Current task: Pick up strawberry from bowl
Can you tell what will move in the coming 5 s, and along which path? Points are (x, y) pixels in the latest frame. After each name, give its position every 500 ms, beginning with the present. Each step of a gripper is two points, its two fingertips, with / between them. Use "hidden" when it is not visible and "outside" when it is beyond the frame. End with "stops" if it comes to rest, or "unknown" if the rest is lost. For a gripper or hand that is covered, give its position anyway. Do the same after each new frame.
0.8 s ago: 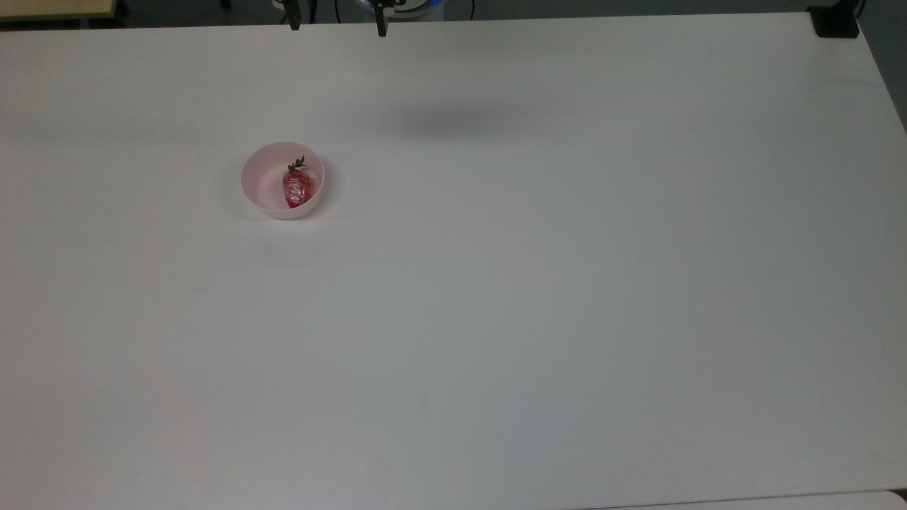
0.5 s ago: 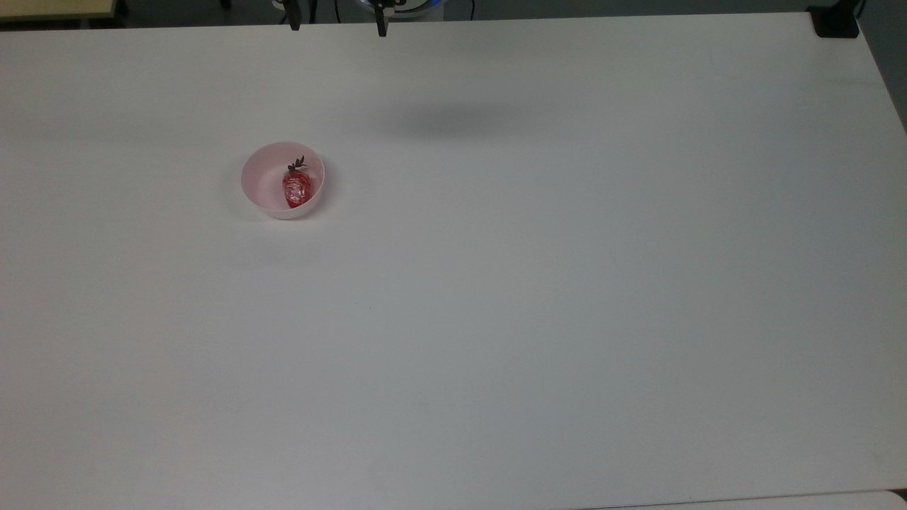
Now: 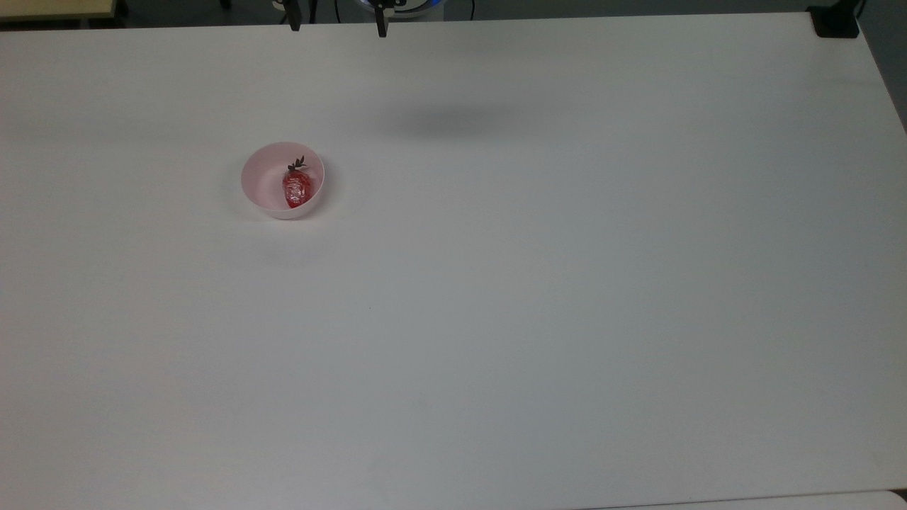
red strawberry: (296, 184) (296, 184) (296, 184) (296, 184) (296, 184) (296, 184) (296, 184) (297, 190) (295, 194) (274, 171) (204, 141)
black robot gripper: (295, 30)/(383, 37) (292, 33)/(379, 39) (278, 52)/(362, 52) (243, 83)/(318, 93) (225, 107)/(279, 132) (246, 140)/(280, 170) (267, 161)/(294, 191) (281, 176)/(309, 204) (286, 185)/(312, 208) (267, 166)/(291, 183) (192, 139)/(222, 151)

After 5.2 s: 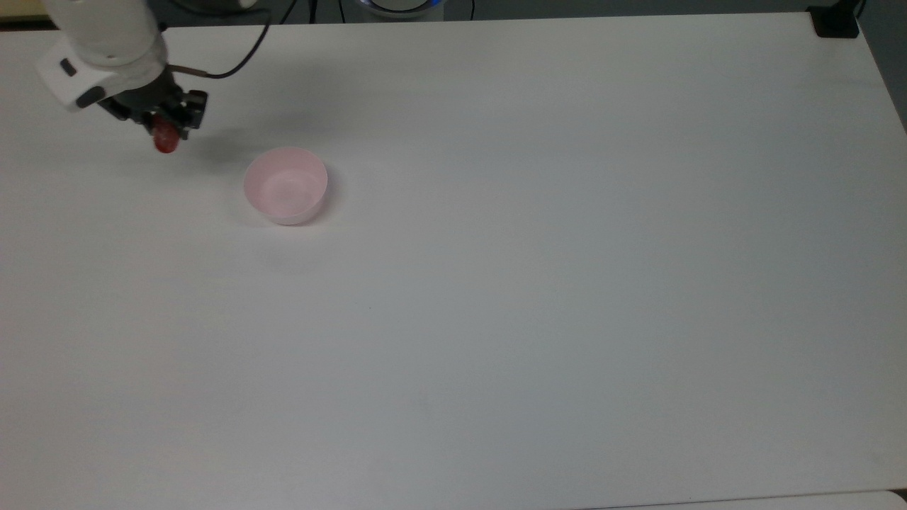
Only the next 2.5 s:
red strawberry: (166, 130) (143, 146) stops
black robot gripper: (152, 130)/(184, 139) (128, 147)/(162, 155) (114, 131)/(172, 145) (169, 78)/(245, 95) (256, 28)/(341, 41) (288, 25)/(376, 34)

